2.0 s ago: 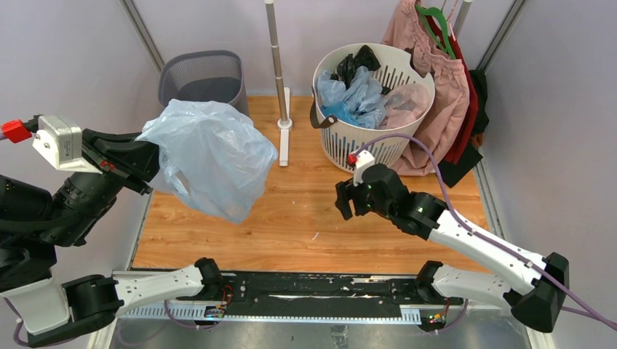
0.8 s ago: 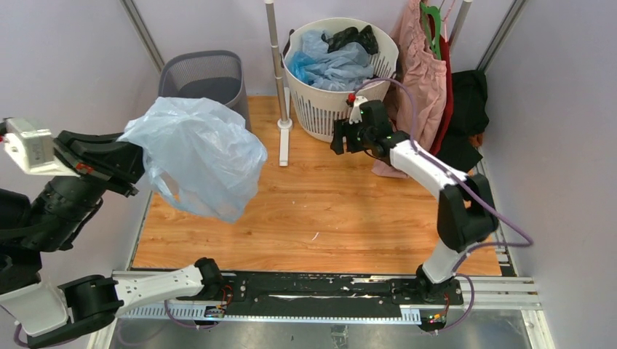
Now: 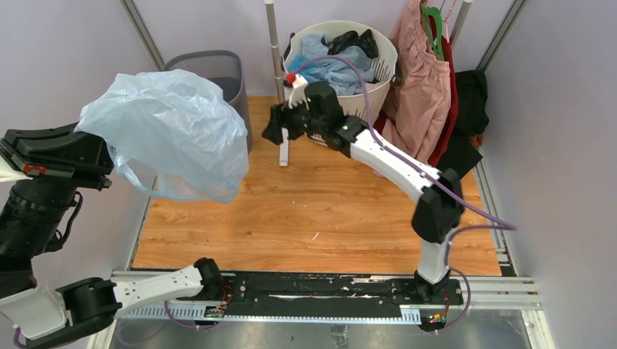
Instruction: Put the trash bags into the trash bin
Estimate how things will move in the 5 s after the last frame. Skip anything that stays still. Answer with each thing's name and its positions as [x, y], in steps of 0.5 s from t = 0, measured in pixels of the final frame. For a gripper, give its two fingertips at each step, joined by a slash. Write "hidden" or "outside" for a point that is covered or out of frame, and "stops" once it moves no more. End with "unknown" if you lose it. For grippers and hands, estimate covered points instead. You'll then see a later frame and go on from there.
light blue plastic trash bag: [172, 132] [273, 135] [298, 151] [312, 162] [318, 164] [328, 152] [355, 150] [382, 148] [402, 147] stops
grey mesh trash bin: [205, 99] [205, 99] [205, 99] [205, 99] [206, 101] [206, 104] [206, 105] [206, 105] [204, 109] [198, 120] [212, 136]
robot's left gripper: [128, 108]/[128, 108] [253, 108]/[253, 108] [318, 128]/[318, 128] [309, 136]/[310, 137] [244, 105]/[280, 126] [218, 93]/[258, 101] [255, 105]/[284, 130] [245, 78]/[280, 87] [220, 85]/[252, 89] [237, 102]/[245, 103] [242, 113]/[245, 114]
robot's right gripper: [263, 134]/[280, 125] [341, 174]/[349, 143] [324, 177]/[331, 152] [328, 159]/[328, 159] [355, 158]/[355, 158] [365, 158]/[365, 158] [385, 131]/[385, 131] [411, 135]/[411, 135] [422, 146]/[422, 146] stops

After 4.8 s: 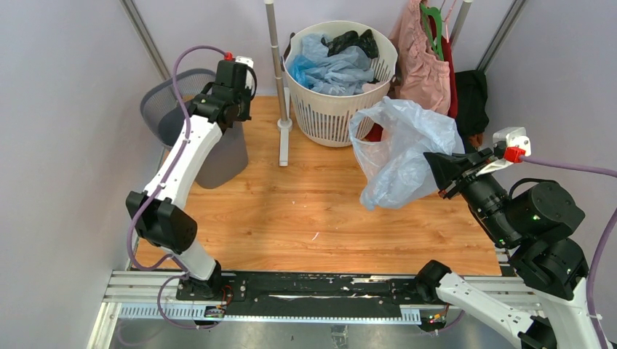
light blue plastic trash bag: [404, 150] [406, 145] [421, 143] [436, 141] [444, 142] [442, 146] [412, 159] [373, 175] [376, 179] [382, 181] [389, 178]
grey mesh trash bin: [195, 126] [231, 146] [269, 155] [307, 163] [326, 168] stops
robot's left gripper: [238, 111]/[241, 111] [254, 123]/[257, 124] [301, 165]/[303, 167] [350, 177]/[352, 179] [353, 165]/[378, 188] [327, 138]/[357, 165] [294, 117]/[318, 150] [291, 135]/[315, 165] [274, 134]/[301, 159] [285, 147]/[311, 168] [312, 157]/[314, 160]
robot's right gripper: [425, 149]/[425, 149] [428, 143]/[428, 143] [446, 137]/[446, 137] [459, 142]/[459, 142] [467, 144]/[467, 144] [501, 145]/[501, 145] [424, 153]/[424, 153] [409, 164]/[409, 164] [409, 164]/[409, 164] [415, 165]/[415, 165] [439, 154]/[439, 154]

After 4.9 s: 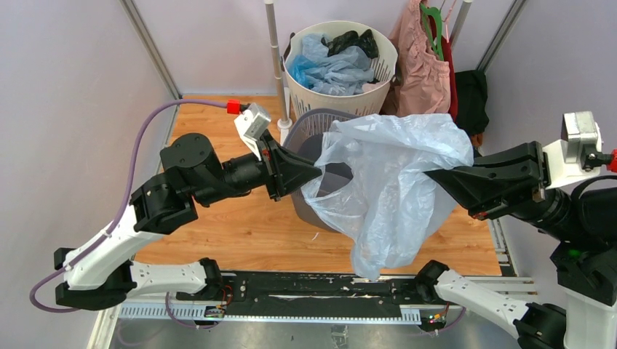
light blue plastic trash bag: [388, 185] [392, 159] [396, 132] [387, 110] [303, 113] [292, 108] [312, 93] [316, 90] [331, 91] [375, 88] [364, 83]
robot's left gripper: [318, 165]/[321, 168] [282, 130]/[283, 132] [304, 77]/[305, 78] [267, 19]/[266, 20] outside [281, 5]/[281, 5] [282, 8]/[282, 9] [284, 8]/[284, 8] [248, 30]/[256, 43] [241, 111]/[244, 117] [268, 139]/[270, 141]
robot's right gripper: [423, 161]/[423, 161] [473, 141]/[473, 141] [479, 144]/[480, 143] [475, 154]/[496, 141] [408, 135]/[429, 112] [312, 103]/[335, 87] [294, 94]/[317, 79] [282, 94]/[297, 86] [336, 69]/[336, 69] [377, 48]/[377, 48] [376, 31]/[376, 31]

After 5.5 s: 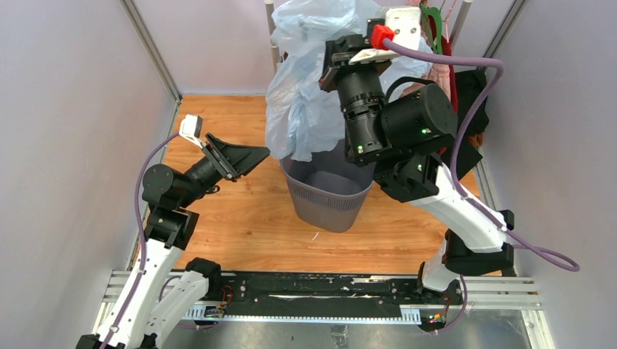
light blue plastic trash bag: [333, 75] [337, 70] [349, 76] [348, 86] [337, 98] [330, 105] [331, 100] [338, 100] [340, 105] [333, 110] [327, 116]
robot's left gripper: [270, 150]/[269, 147] [281, 136]/[281, 136] [272, 82]/[272, 82] [291, 63]/[291, 63] [299, 68]/[299, 68] [301, 73]/[301, 73] [294, 63]/[294, 63] [296, 57]/[296, 57] [295, 64]/[295, 64] [288, 73]/[288, 73] [288, 73]/[288, 73]
robot's right gripper: [329, 25]/[329, 25] [326, 27]/[326, 27] [375, 49]/[400, 46] [401, 95]/[434, 74] [307, 141]/[327, 108] [295, 151]/[318, 115] [455, 105]/[484, 90] [372, 125]/[402, 89] [254, 161]/[278, 119] [283, 129]/[314, 92] [275, 136]/[302, 100]

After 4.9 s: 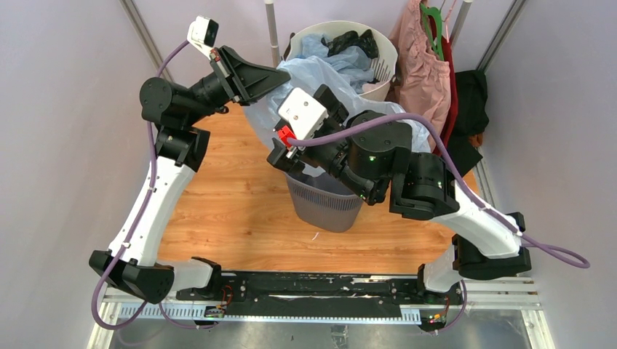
light blue plastic trash bag: [328, 116] [325, 117] [327, 123] [342, 132] [354, 141] [357, 145] [350, 145] [344, 146] [346, 137] [359, 133] [382, 130]
robot's left gripper: [288, 73]/[288, 73] [288, 75]/[288, 75] [288, 77]/[288, 77] [282, 73]/[280, 74] [285, 104]/[282, 109] [286, 119]/[283, 128] [290, 128]/[287, 139] [293, 130]/[293, 130] [289, 118]/[289, 118] [288, 115]/[288, 115] [286, 113]/[286, 113]
robot's right gripper: [275, 136]/[302, 99] [279, 127]/[303, 98] [287, 118]/[287, 118] [334, 114]/[334, 114] [352, 134]/[352, 134] [353, 137]/[353, 137] [341, 136]/[341, 136] [356, 135]/[356, 135] [398, 137]/[398, 136] [441, 132]/[441, 132] [505, 105]/[505, 105]

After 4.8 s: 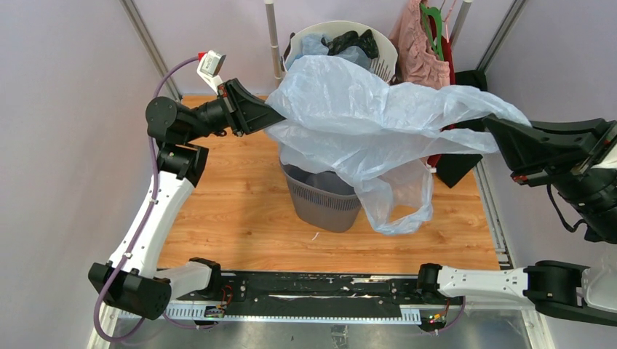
light blue plastic trash bag: [376, 129] [393, 130] [393, 128] [393, 127] [391, 129] [388, 137] [388, 142] [375, 146] [358, 148] [352, 148] [341, 155]
robot's left gripper: [286, 113]/[286, 113] [286, 114]/[286, 114] [286, 100]/[286, 100] [299, 136]/[300, 138] [293, 138]/[293, 144] [275, 138]/[283, 142] [266, 133]/[270, 135] [282, 123]/[284, 124] [308, 152]/[309, 153] [308, 158]/[309, 159] [262, 144]/[269, 147]
robot's right gripper: [484, 114]/[484, 114] [548, 92]/[548, 92] [527, 75]/[527, 75] [490, 75]/[490, 75] [470, 80]/[470, 80] [458, 91]/[458, 91] [456, 93]/[456, 93] [418, 88]/[418, 88] [344, 89]/[344, 89] [345, 90]/[345, 90] [290, 114]/[290, 114]

